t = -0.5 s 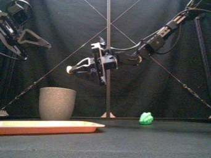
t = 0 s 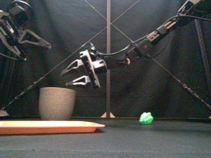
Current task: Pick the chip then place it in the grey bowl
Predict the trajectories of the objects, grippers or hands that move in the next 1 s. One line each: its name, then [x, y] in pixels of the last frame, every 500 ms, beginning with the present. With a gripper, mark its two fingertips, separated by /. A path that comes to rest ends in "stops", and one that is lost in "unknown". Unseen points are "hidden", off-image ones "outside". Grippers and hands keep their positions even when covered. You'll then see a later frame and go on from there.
right gripper: [61, 75]/[67, 84] [71, 63]/[75, 73] [110, 59]/[110, 70]

